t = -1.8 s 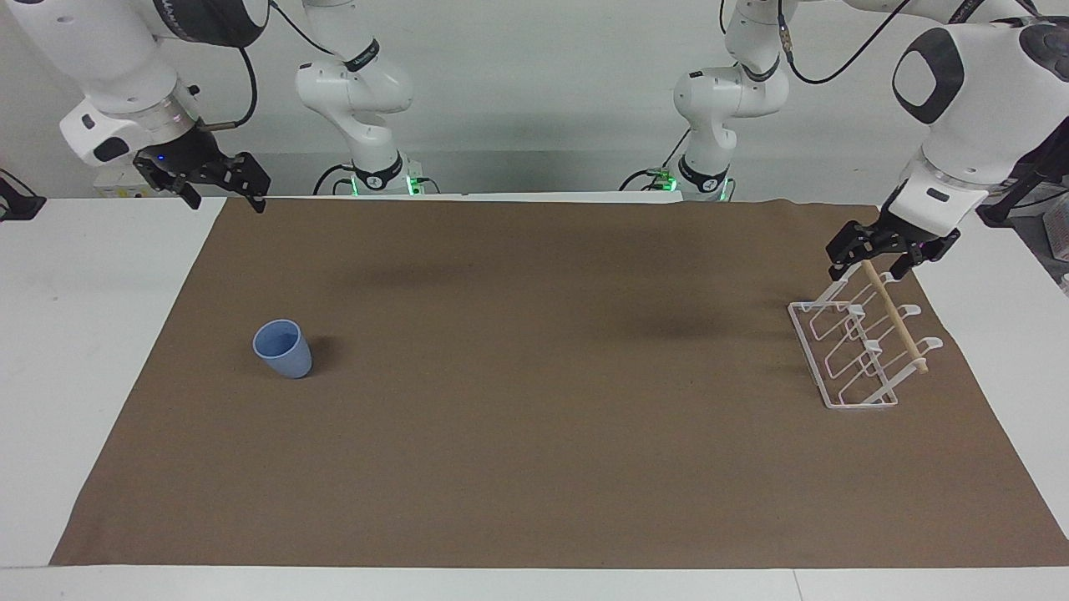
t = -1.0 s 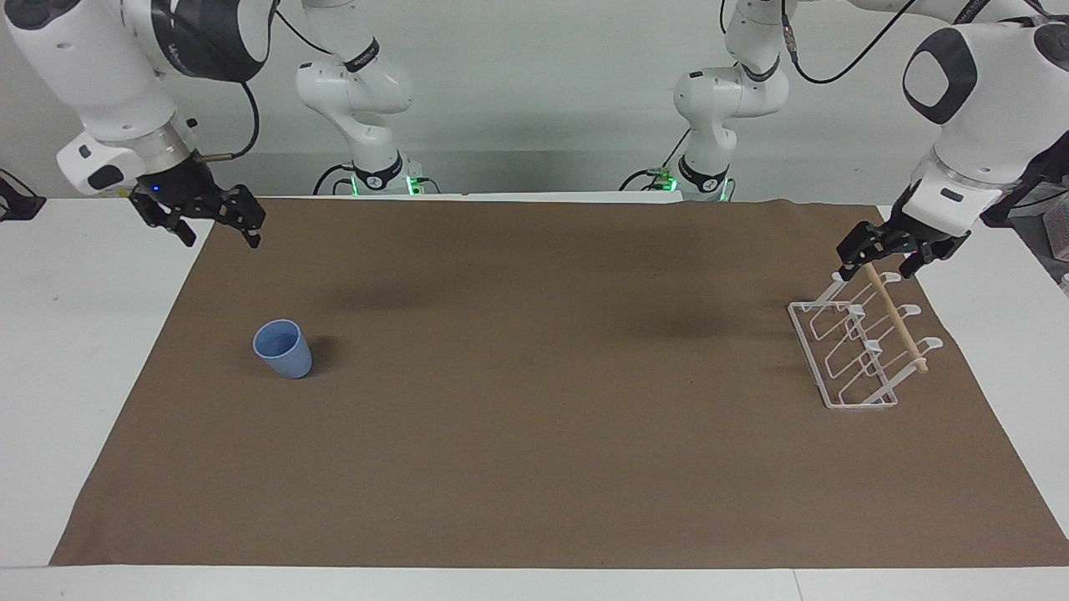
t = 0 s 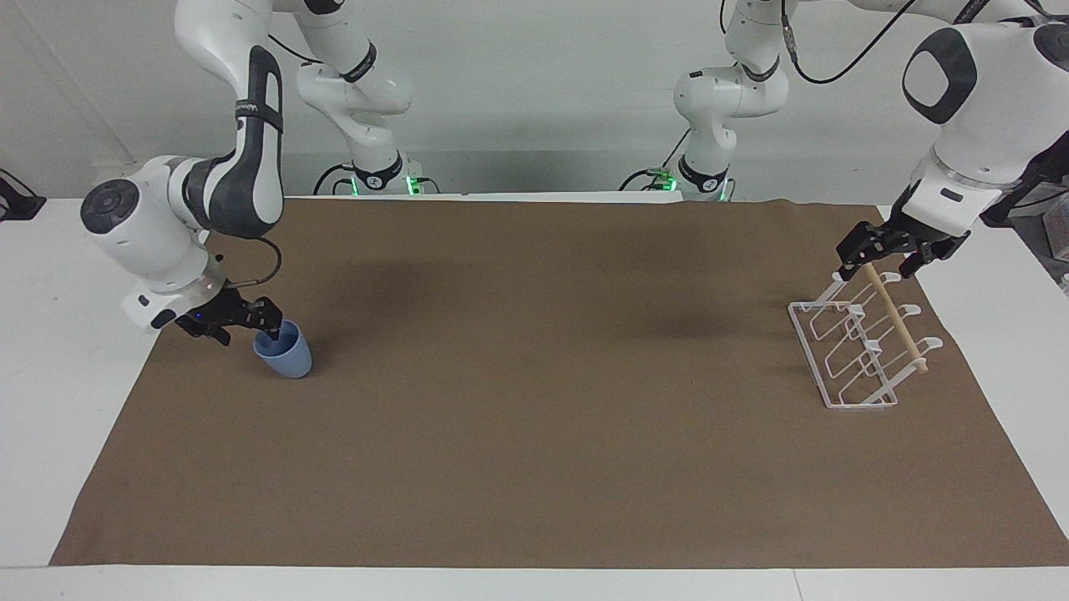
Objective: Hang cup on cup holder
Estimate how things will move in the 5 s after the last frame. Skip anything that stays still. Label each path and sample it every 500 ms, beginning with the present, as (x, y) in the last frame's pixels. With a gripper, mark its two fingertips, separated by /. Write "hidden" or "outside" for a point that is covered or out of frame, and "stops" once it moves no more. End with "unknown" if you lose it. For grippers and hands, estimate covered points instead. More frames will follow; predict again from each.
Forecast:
blue plastic cup: (282, 347) (282, 347) (284, 346) (349, 294) (444, 256) (517, 243) (533, 240) (544, 241) (552, 245) stops
robot's left gripper: (847, 275)/(903, 272) (847, 275)/(903, 272) (847, 275)/(903, 272) (847, 275)/(903, 272) (842, 271)/(898, 268) (847, 259)/(902, 254) (746, 276)/(778, 254) (647, 295)/(651, 259) (601, 302)/(596, 262) (587, 284)/(586, 243) (579, 278)/(579, 236)
robot's right gripper: (231, 342)/(276, 337) (251, 350)/(280, 347) (267, 351)/(270, 351) (322, 310)/(324, 310) (435, 259)/(437, 258) (521, 250)/(523, 249) (522, 248)/(524, 248) (531, 249)/(532, 249) (545, 253)/(546, 252) stops

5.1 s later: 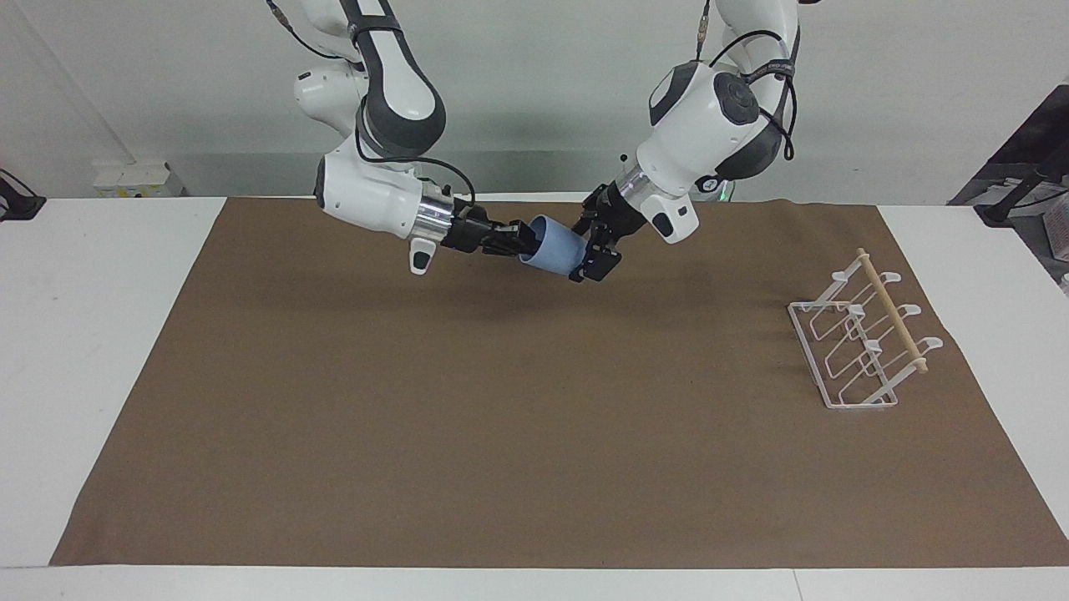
blue plastic cup: (556, 249) (556, 249) (555, 249) (566, 253) (635, 275) (761, 299) (865, 309) (901, 312) (903, 322) (900, 330) (897, 337)
robot's left gripper: (576, 278)/(575, 236) (565, 277)/(561, 238) (562, 275)/(560, 242) (564, 275)/(561, 242) (638, 301)/(632, 268) (772, 321)/(762, 288) (887, 325)/(878, 290) (920, 331)/(914, 291) (916, 345)/(912, 305) (907, 352)/(902, 313) (909, 360)/(904, 321)
robot's right gripper: (548, 253)/(549, 252) (548, 253)/(549, 252) (547, 255)/(548, 254) (514, 263)/(538, 253) (394, 280)/(434, 269) (256, 248)/(312, 250) (203, 212)/(263, 219) (209, 221)/(269, 228) (205, 217)/(264, 223) stops

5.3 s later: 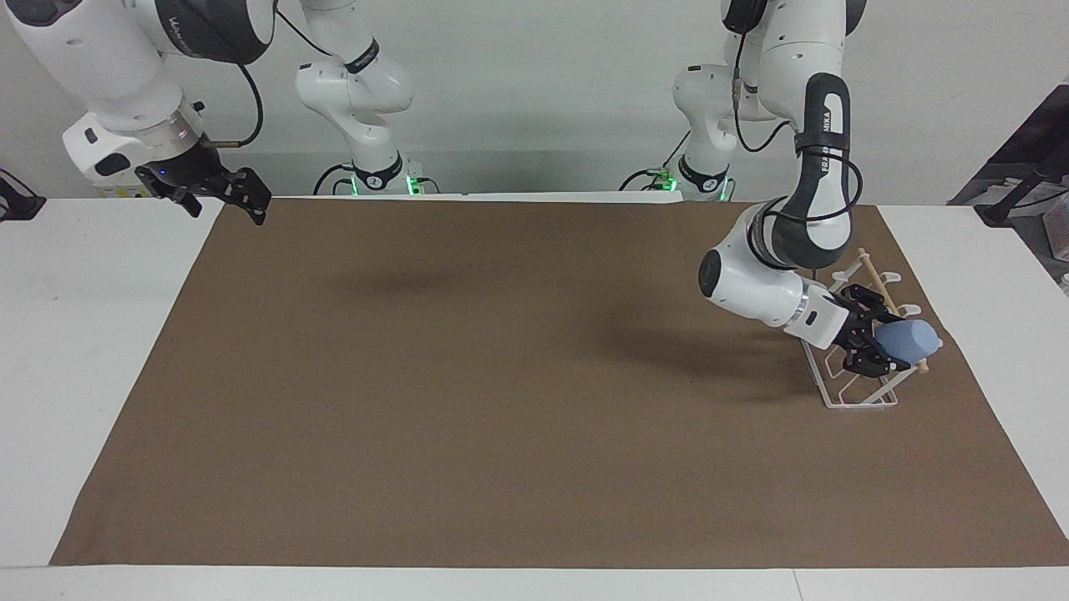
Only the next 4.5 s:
blue plastic cup: (895, 342) (887, 345) (855, 362) stops
robot's left gripper: (907, 364)/(903, 325) (897, 365)/(894, 322) (893, 358)/(889, 309) (871, 349)/(876, 299) (831, 339)/(859, 299) (824, 301)/(875, 284) (837, 272)/(894, 271) stops

